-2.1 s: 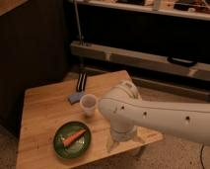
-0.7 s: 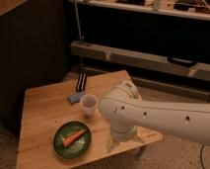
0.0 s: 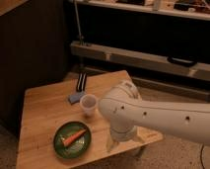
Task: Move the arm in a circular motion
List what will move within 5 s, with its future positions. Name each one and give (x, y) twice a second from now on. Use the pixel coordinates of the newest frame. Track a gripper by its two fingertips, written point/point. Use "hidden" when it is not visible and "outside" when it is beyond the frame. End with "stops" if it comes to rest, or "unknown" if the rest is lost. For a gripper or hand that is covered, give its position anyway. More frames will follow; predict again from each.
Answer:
robot's right gripper: (110, 148)/(139, 139) (97, 133)/(124, 123) (75, 111)/(101, 101) (73, 91)/(96, 84) (87, 88)/(110, 85) (111, 95)/(134, 95) (133, 106)/(158, 111) (141, 129)/(170, 129) (123, 136)/(151, 131) (90, 135)/(118, 123) (64, 123)/(91, 107)

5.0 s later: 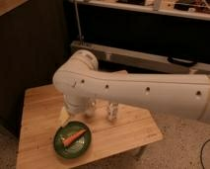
robot's right gripper: (64, 123)/(91, 107) (69, 100)/(91, 88) (91, 90)/(111, 83) (115, 94)/(136, 91) (136, 107)/(158, 108) (148, 130)/(174, 129) (134, 136)/(160, 129) (103, 133)/(129, 121) (76, 121)/(101, 107) (60, 101)/(84, 89) (61, 85)/(83, 77)

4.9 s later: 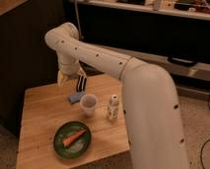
plastic bottle with white label: (113, 108) (113, 108) (113, 108) (113, 108) (115, 109) (128, 113) (139, 118) (133, 124) stops
robot's right gripper: (61, 87)/(83, 78) (67, 84)/(88, 77) (76, 86)/(97, 80) (89, 90)/(112, 87) (111, 96)/(134, 97) (134, 104)/(158, 109) (154, 119)/(181, 127) (153, 135)/(181, 136) (124, 139)/(152, 133) (90, 136)/(118, 124) (64, 119)/(92, 106)

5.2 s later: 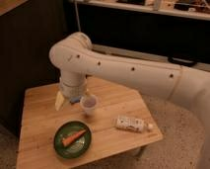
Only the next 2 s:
robot's right gripper: (60, 109)/(87, 97) (70, 89)/(94, 81) (83, 88)/(107, 81) (93, 91)/(116, 86) (109, 100)/(134, 98)

